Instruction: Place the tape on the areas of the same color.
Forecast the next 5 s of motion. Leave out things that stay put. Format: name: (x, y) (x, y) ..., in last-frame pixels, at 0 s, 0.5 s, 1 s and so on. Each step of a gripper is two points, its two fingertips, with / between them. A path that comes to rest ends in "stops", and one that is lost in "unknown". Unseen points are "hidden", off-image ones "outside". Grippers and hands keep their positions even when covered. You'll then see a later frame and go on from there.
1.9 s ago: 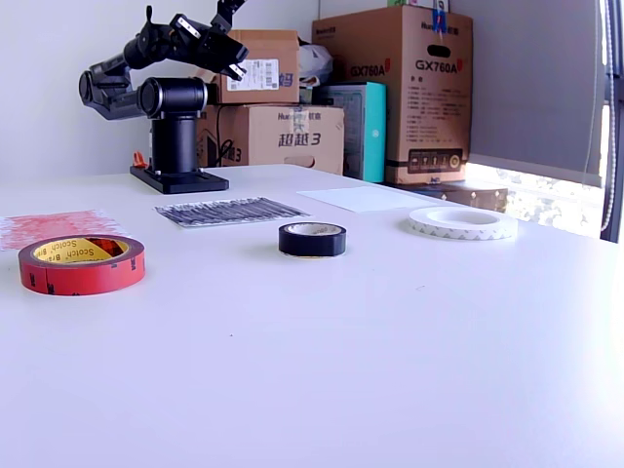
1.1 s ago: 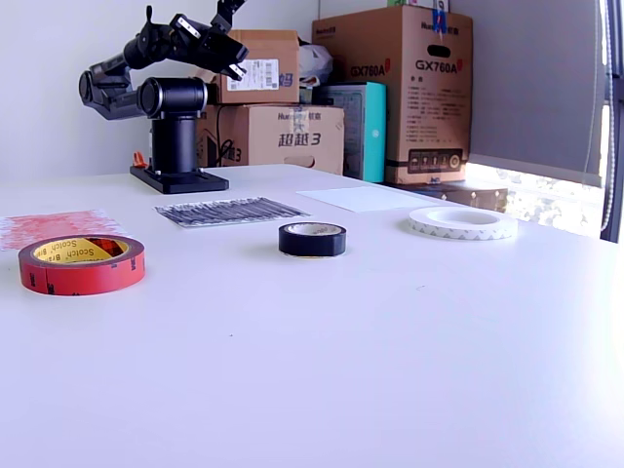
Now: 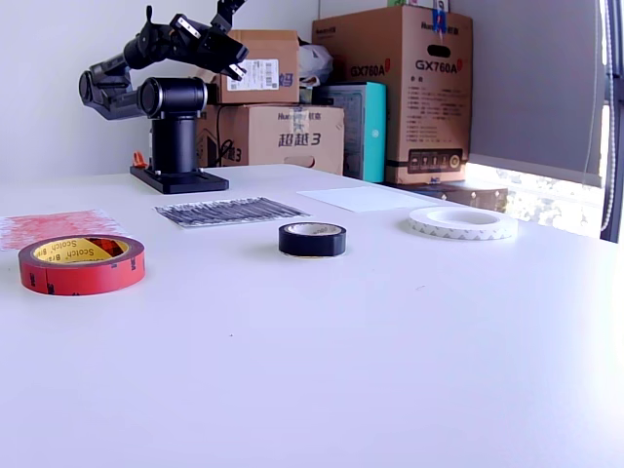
black robot gripper: (242, 50)/(246, 54) (242, 50)/(246, 54) outside outside outside (447, 15)/(452, 14) (390, 46)/(396, 45) (318, 86)/(325, 85) (270, 173)/(289, 172) (258, 181)/(297, 179) (259, 213)/(301, 211)

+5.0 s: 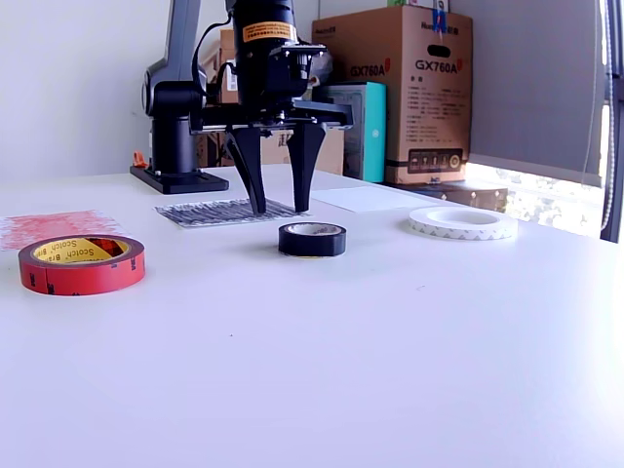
black tape roll: (312, 239) (312, 239) (313, 240) (316, 239) (307, 237) (284, 222) (235, 176) (228, 181) (230, 191) (227, 201) (226, 204)
black robot gripper: (259, 213)/(301, 211) (256, 233)/(298, 231) (275, 238)/(315, 235) (270, 239)/(305, 236) (272, 236)/(291, 233) (250, 221)/(268, 218) (204, 175)/(219, 173) (203, 180)/(216, 178) (205, 189)/(217, 187) (198, 191)/(220, 189) (208, 167)/(235, 165)

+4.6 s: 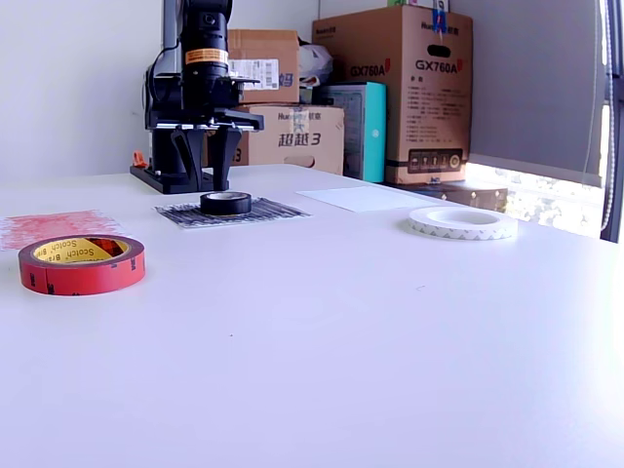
red tape roll: (82, 264) (82, 264) (82, 264) (82, 264) (82, 264) (82, 264) (82, 264) (82, 264) (81, 264) (76, 263) (61, 239)
black robot gripper: (197, 191)/(220, 189) (211, 161)/(238, 159) (225, 131)/(256, 130) (122, 142)/(154, 141) (32, 174)/(58, 175) (4, 208)/(30, 209) (2, 215)/(38, 216) (9, 244)/(49, 247) (16, 252)/(49, 254) (20, 250)/(40, 252) (11, 226)/(27, 228)

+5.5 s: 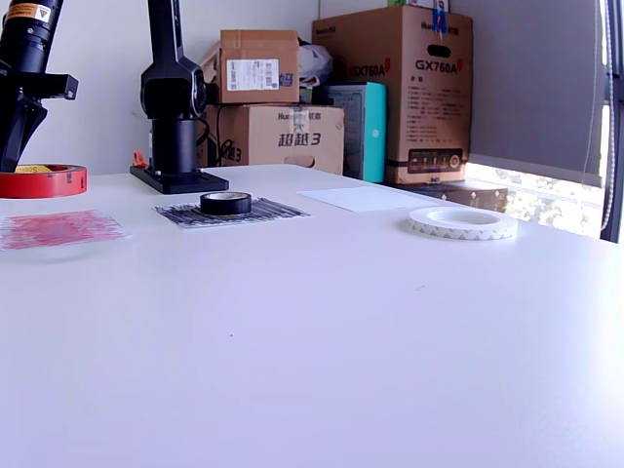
red tape roll: (34, 181) (58, 202) (66, 203) (57, 189) (50, 195) (24, 199) (44, 204) (54, 212) (50, 221) stops
black robot gripper: (0, 171)/(7, 173) (15, 192)/(31, 194) (23, 193)/(38, 195) (17, 179)/(30, 181) (10, 184)/(24, 187) (0, 188)/(3, 190) (4, 193)/(18, 195) (12, 199)/(29, 201) (2, 179)/(25, 182) (26, 88)/(41, 93) (167, 33)/(206, 34)

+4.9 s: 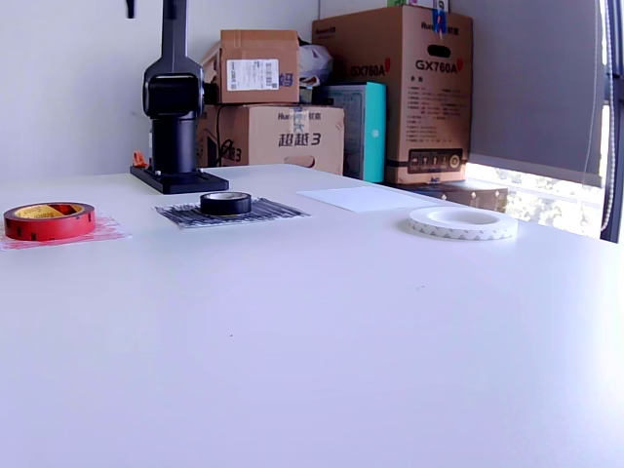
black robot gripper: (131, 17)/(172, 19) (311, 99)/(342, 98) (403, 144)/(430, 140) (413, 156)/(444, 150) (406, 177)/(441, 171) (403, 195)/(438, 190) (403, 205)/(437, 200) (405, 213)/(437, 207) (408, 222)/(439, 216) (405, 224)/(437, 218) (408, 227)/(438, 221)

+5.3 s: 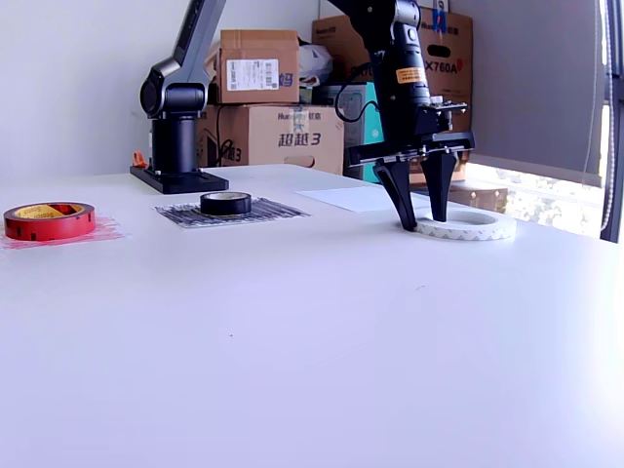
white tape roll: (461, 223) (456, 205) (451, 186) (438, 176) (417, 183) (399, 182) (383, 174) (368, 182) (363, 187) (364, 190) (366, 193)
black robot gripper: (410, 229)/(440, 222) (408, 209)/(434, 203) (405, 189)/(428, 183) (399, 179)/(418, 173) (384, 186)/(400, 180) (368, 185)/(383, 181) (358, 176)/(372, 171) (350, 183)/(362, 179) (346, 189)/(358, 184) (347, 188)/(360, 184) (348, 188)/(363, 183)

